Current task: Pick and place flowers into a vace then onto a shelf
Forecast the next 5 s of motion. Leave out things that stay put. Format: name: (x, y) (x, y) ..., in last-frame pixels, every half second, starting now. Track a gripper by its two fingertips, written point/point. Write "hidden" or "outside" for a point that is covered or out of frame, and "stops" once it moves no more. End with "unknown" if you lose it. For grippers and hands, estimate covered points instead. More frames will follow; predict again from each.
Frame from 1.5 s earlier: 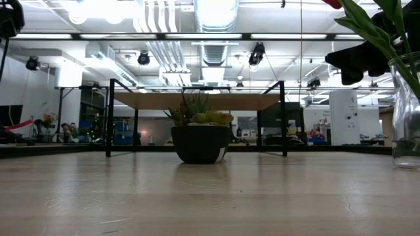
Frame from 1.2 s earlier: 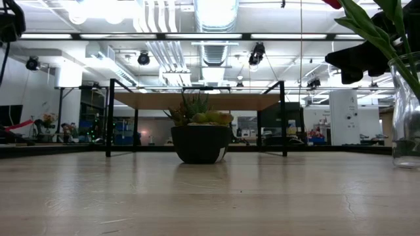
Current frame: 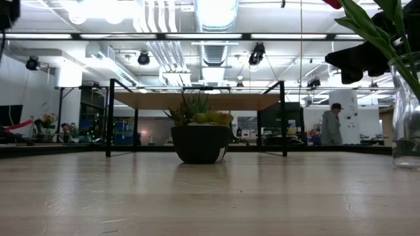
robot's left gripper: outside outside outside (74, 33)/(73, 25) outside outside outside outside stops

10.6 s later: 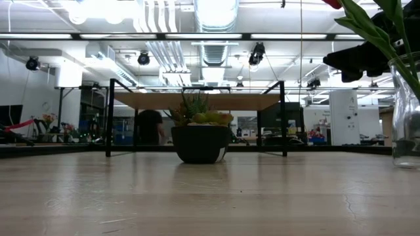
small ribbed glass vase with tulips: hidden hidden (133, 18) (151, 28) (157, 42) (160, 53) (161, 55) (162, 56) (160, 54) stops
robot's left gripper: outside (53, 94)/(67, 86) (128, 36)/(145, 29) (148, 45)/(165, 46) (149, 65)/(165, 68) (152, 81)/(168, 82) (152, 81)/(170, 83) (154, 76)/(172, 78) (147, 67)/(165, 67) (144, 63)/(161, 63) (147, 45)/(161, 39)

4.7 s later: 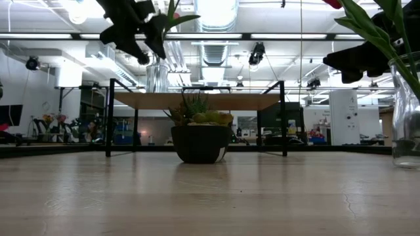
robot's left gripper: (145, 59)/(161, 56) (154, 32)/(166, 25) (167, 19)/(166, 14) (124, 26)/(124, 26) (114, 43)/(114, 43) (114, 46)/(114, 46) (114, 46)/(114, 46) (115, 48)/(115, 48) stops
robot's right gripper: (326, 58)/(323, 60) (326, 58)/(323, 60) (326, 59)/(323, 61) (326, 55)/(323, 57) (328, 51)/(322, 58) (348, 4)/(335, 23) outside/(375, 14) outside/(410, 36) outside/(418, 53) outside/(395, 33) outside/(406, 36)

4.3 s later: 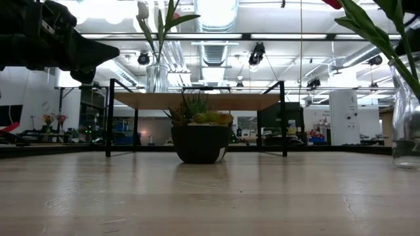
robot's left gripper: (115, 48)/(115, 48) (115, 49)/(115, 49) (115, 54)/(115, 54) stops
robot's right gripper: outside/(414, 42) outside/(402, 40) outside/(396, 34) outside outside outside outside outside outside outside/(409, 111) (408, 101)/(393, 106)

